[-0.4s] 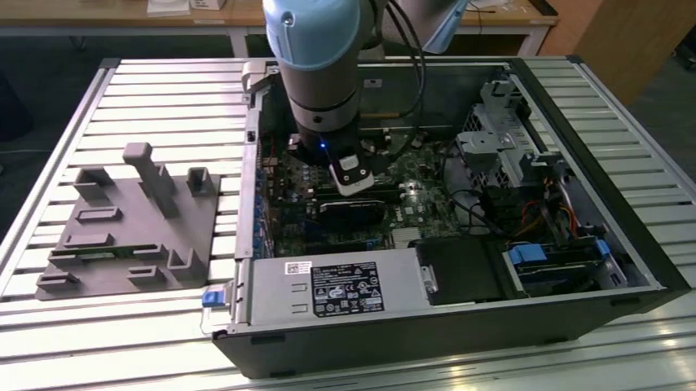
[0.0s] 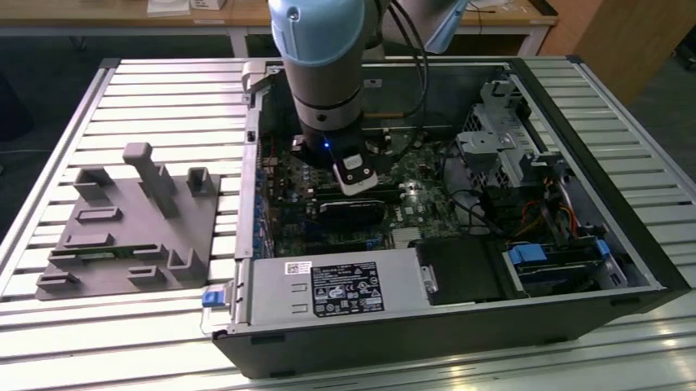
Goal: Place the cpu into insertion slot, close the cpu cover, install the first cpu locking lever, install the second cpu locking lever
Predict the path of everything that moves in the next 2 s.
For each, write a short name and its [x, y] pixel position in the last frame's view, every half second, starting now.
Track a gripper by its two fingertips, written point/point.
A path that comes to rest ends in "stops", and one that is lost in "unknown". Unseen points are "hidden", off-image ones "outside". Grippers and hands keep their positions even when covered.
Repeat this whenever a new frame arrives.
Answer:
gripper: [341, 183]/[341, 183] [346, 182]/[346, 182] [349, 177]/[349, 177] [353, 171]/[353, 171] [359, 170]/[358, 170]

